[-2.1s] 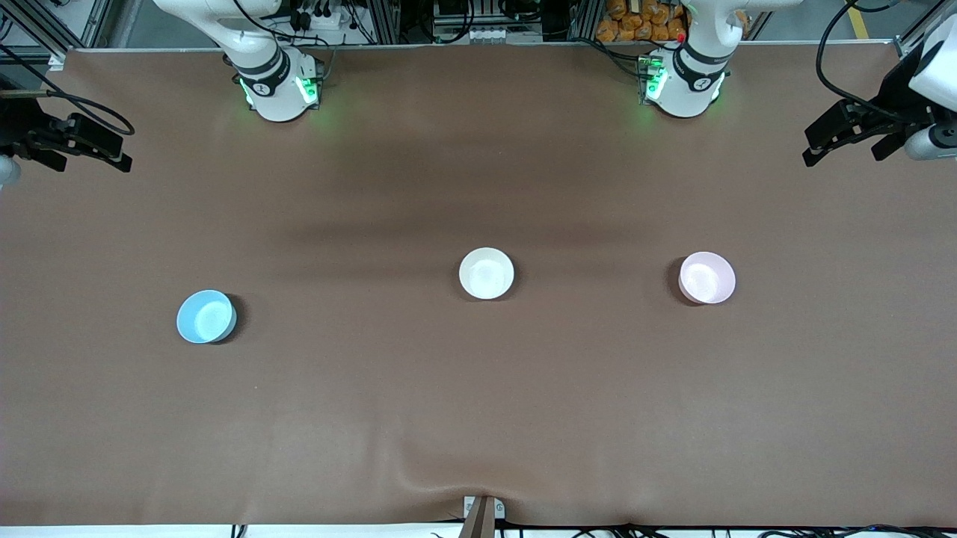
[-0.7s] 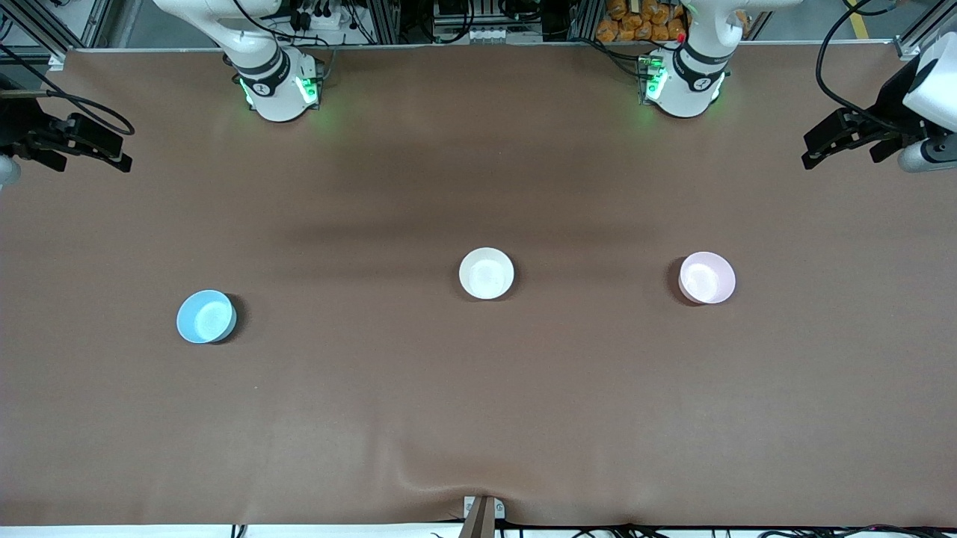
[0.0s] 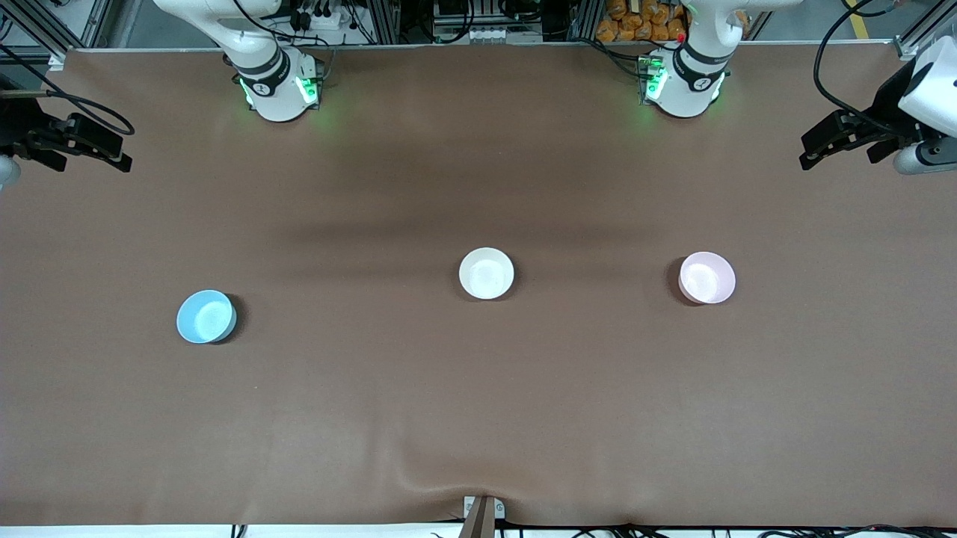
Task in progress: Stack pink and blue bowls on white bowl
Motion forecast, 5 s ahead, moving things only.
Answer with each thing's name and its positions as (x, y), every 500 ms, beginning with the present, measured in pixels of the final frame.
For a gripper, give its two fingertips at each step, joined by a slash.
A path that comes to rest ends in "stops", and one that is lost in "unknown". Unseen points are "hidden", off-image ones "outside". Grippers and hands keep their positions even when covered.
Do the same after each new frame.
pink bowl: (706, 278) (706, 278) (706, 278) (706, 278) (706, 278) (706, 278) (706, 278) (706, 278) (705, 278) (697, 279) (676, 282)
robot's left gripper: (805, 165)/(867, 158) (796, 167)/(857, 161) (761, 180)/(820, 176) (724, 212)/(779, 207) (731, 245)/(777, 237) (732, 271)/(773, 261) (721, 285)/(759, 274) (724, 292)/(761, 283) (718, 285)/(744, 279) (724, 281)/(727, 281) (699, 280)/(700, 280)

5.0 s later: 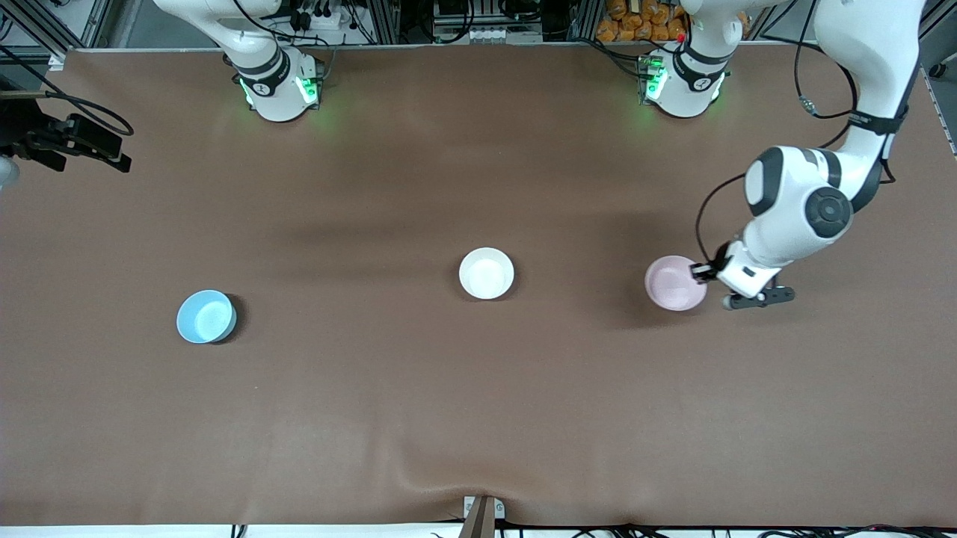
pink bowl: (676, 282) (595, 275) (514, 263) (487, 262) (486, 263) (488, 265) stops
robot's left gripper: (699, 280)/(700, 280) (620, 270)/(622, 270) (537, 256)/(538, 256) (511, 256)/(512, 256) (507, 257)/(508, 256) (511, 260)/(512, 260) (501, 270)/(520, 265) (573, 280)/(617, 265) (659, 218)/(713, 198) (749, 210)/(810, 197) (795, 203)/(857, 194)
robot's right gripper: (66, 165)/(126, 166) (66, 165)/(126, 166) (66, 165)/(126, 166) (66, 165)/(126, 166) (67, 165)/(126, 166) (67, 165)/(126, 166) (67, 164)/(127, 164) (69, 168)/(128, 169) (61, 179)/(122, 183) (38, 185)/(105, 192) (48, 238)/(108, 247)

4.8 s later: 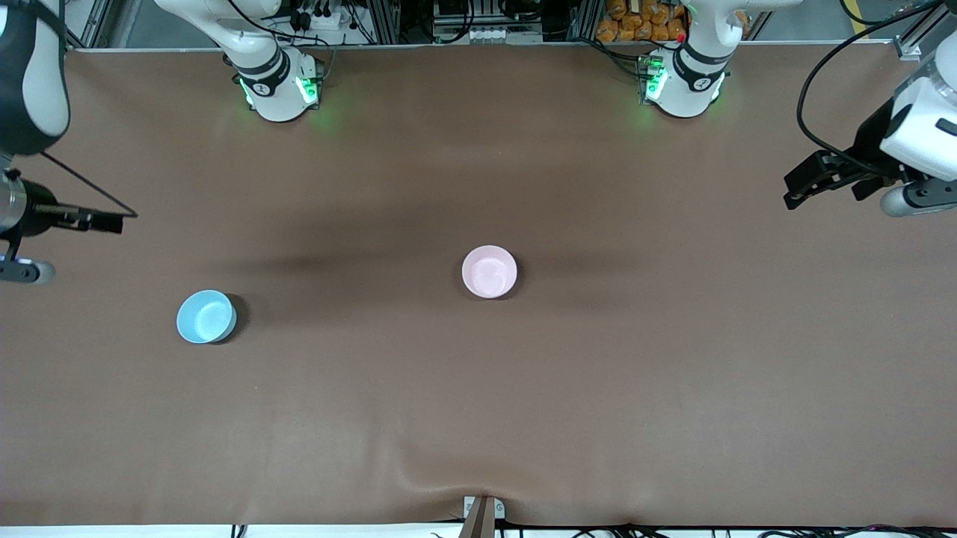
blue bowl: (206, 317) (206, 317) (206, 317) (205, 316) (203, 314) (200, 315) (217, 304) (308, 286) (425, 266) (486, 265) (487, 273)
robot's left gripper: (791, 204)/(852, 195) (810, 201)/(874, 195) (814, 199)/(877, 193) (824, 199)/(887, 192) (823, 199)/(886, 192) (819, 199)/(882, 192) stops
robot's right gripper: (56, 220)/(116, 228) (67, 266)/(117, 276) (124, 301)/(163, 308) (149, 305)/(185, 312) (173, 306)/(188, 309) (180, 308)/(181, 309) (180, 302)/(181, 303) (294, 288)/(295, 288) (413, 257)/(414, 257) (465, 259)/(466, 259) (462, 267)/(463, 268)

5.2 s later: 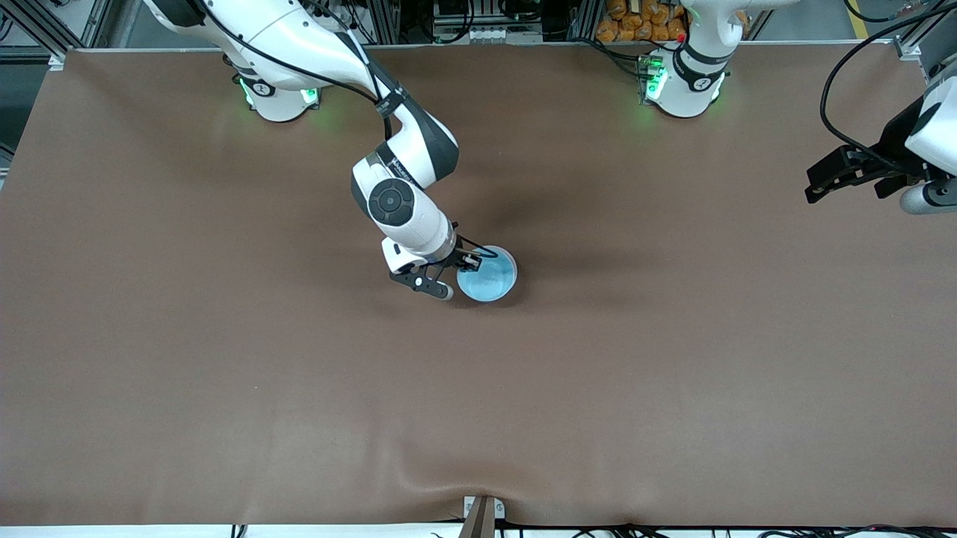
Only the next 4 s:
robot's right gripper: (463, 267)/(464, 267) (463, 265)/(464, 266) (465, 261)/(468, 262) (448, 266)/(478, 277) (326, 293)/(369, 302) (199, 279)/(246, 280) (88, 205)/(142, 200) (64, 167)/(122, 164) (62, 172)/(120, 170)

